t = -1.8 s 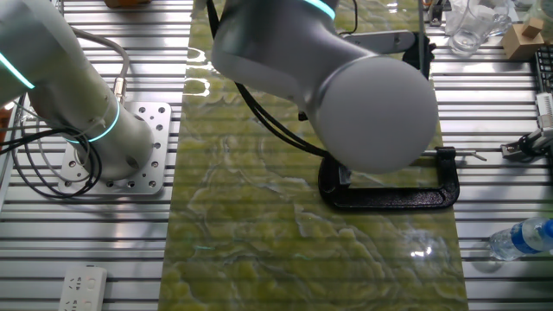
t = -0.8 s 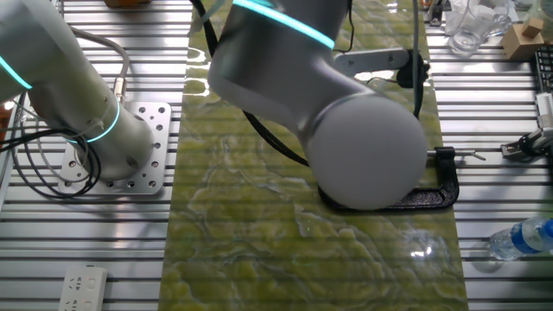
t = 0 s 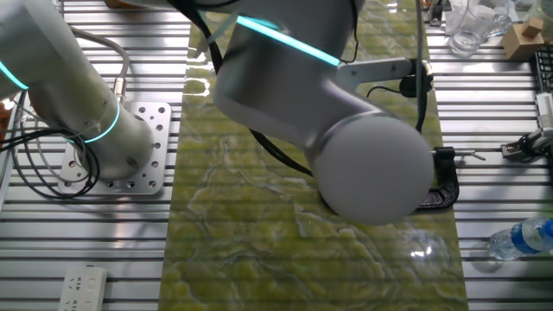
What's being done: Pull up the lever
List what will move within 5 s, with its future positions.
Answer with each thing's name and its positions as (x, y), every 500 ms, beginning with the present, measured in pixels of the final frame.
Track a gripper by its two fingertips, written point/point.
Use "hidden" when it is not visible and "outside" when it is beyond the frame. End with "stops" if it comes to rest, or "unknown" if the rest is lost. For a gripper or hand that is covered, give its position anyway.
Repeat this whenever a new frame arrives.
gripper: (325, 107)/(330, 106) (324, 107)/(329, 107) (323, 109)/(328, 108) (323, 110)/(328, 109) (323, 110)/(328, 109) (324, 110)/(329, 110) (324, 111)/(329, 110) (324, 111)/(329, 110) (323, 109)/(333, 108) (316, 103)/(336, 101) (317, 79)/(348, 81)

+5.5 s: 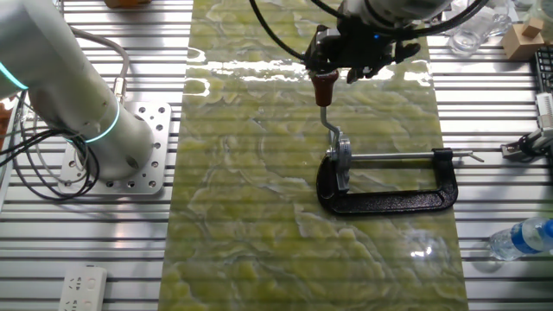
metal lever with red knob: (331, 122) (331, 122) (331, 122) (331, 122) (331, 122) (331, 122) (331, 122) (331, 124) (331, 128) (333, 133) (334, 140)
gripper: (316, 73)/(348, 78) (317, 73)/(349, 78) (318, 74)/(349, 78) (321, 50)/(350, 56) (335, 25)/(341, 27) (327, 39)/(327, 39) (322, 53)/(322, 53) (321, 69)/(321, 69) (319, 76)/(319, 76) (319, 84)/(319, 84) (323, 96)/(323, 96)

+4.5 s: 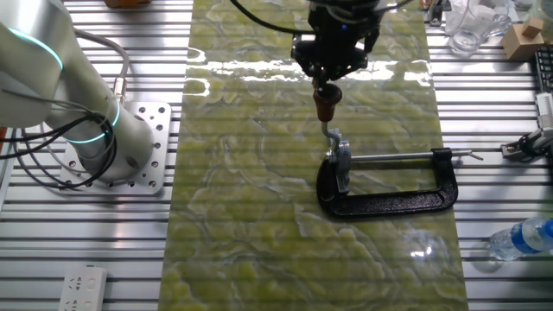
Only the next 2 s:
gripper: (319, 84)/(319, 84) (323, 96)/(323, 96) (328, 96)/(328, 96) (334, 81)/(334, 81) (334, 62)/(334, 62)

